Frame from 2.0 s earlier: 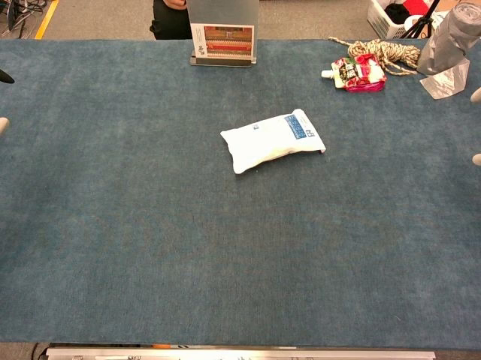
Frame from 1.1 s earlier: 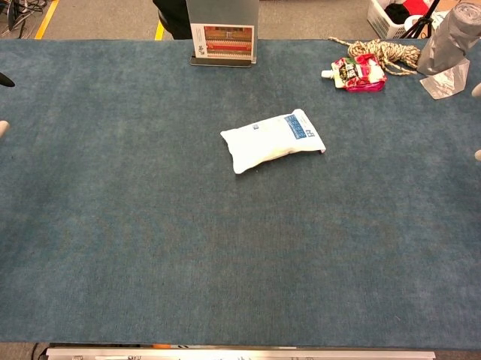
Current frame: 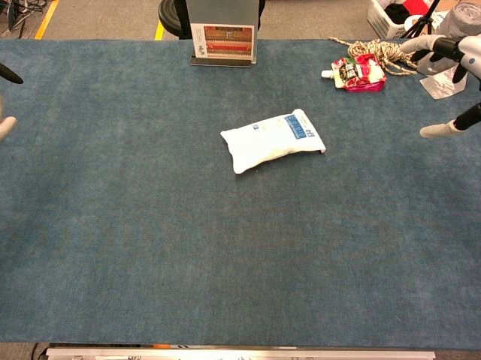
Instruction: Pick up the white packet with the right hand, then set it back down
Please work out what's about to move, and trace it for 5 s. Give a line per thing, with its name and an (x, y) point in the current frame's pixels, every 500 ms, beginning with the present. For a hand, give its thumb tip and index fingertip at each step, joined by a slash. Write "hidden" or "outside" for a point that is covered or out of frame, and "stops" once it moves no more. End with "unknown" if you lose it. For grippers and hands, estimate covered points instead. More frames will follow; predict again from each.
left robot hand: (14, 120)/(0, 115) (11, 124)/(0, 119) (15, 130)/(0, 128) (14, 136)/(0, 134) (11, 139)/(0, 137) (13, 138)/(0, 136) (13, 138)/(0, 136) (12, 137)/(0, 135) (12, 139)/(0, 137) stops
right robot hand: (422, 133)/(402, 48) (386, 132)/(355, 51) (356, 143)/(314, 75) (336, 152)/(292, 92) (328, 155)/(286, 97) (329, 155)/(288, 98) (326, 156)/(285, 100) (318, 157)/(278, 102) (310, 157)/(272, 105) (305, 157)/(272, 110) (303, 150)/(281, 110)

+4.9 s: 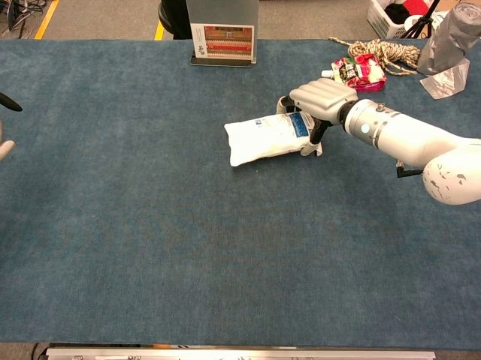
white packet with blue label: (272, 137) (272, 117) (268, 92) (265, 76) (258, 70) (256, 62) (248, 57) (235, 53) (229, 54) stops
left robot hand: (13, 143)/(0, 140) (17, 139)/(1, 139) (42, 122)/(26, 123) (81, 110)/(82, 76) (103, 80)/(102, 40) (126, 68)/(124, 39) (162, 71)/(159, 51) (188, 64)/(185, 47) (198, 56)/(194, 43) (210, 55)/(203, 43) (204, 48)/(197, 40)
right robot hand: (303, 153)/(280, 114) (304, 137)/(283, 92) (299, 116)/(280, 66) (298, 101)/(277, 47) (294, 92)/(270, 34) (292, 83)/(268, 24) (286, 78)/(260, 19) (276, 74)/(248, 13) (269, 74)/(238, 14) stops

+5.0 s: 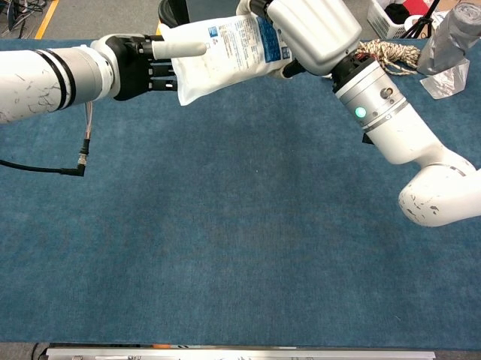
white packet with blue label: (229, 55) (231, 56) (233, 57) (234, 59) (235, 63) (235, 65) (238, 66) (246, 69) (261, 76) (290, 101) (318, 147)
left robot hand: (204, 48)/(197, 40) (201, 45)/(191, 39) (195, 46)/(183, 39) (190, 44)/(177, 38) (178, 41)/(169, 36) (169, 37)/(165, 34) (167, 34)/(172, 32) (170, 34)/(169, 19) (161, 37)/(158, 10) (130, 53)/(129, 16) (98, 71)/(98, 31)
right robot hand: (269, 74)/(238, 15) (271, 74)/(238, 16) (273, 75)/(242, 17) (275, 77)/(243, 20) (275, 80)/(244, 24) (275, 81)/(245, 27) (277, 83)/(247, 29) (282, 88)/(256, 32) (296, 97)/(273, 40) (325, 122)/(299, 60) (349, 152)/(312, 79)

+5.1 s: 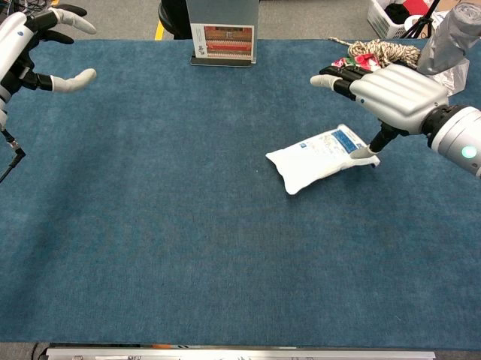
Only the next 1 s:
left robot hand: (94, 72)/(95, 31) (56, 83)/(58, 41) (40, 99)/(43, 58)
right robot hand: (352, 155)/(312, 81) (392, 154)/(356, 68) (467, 125)/(454, 42)

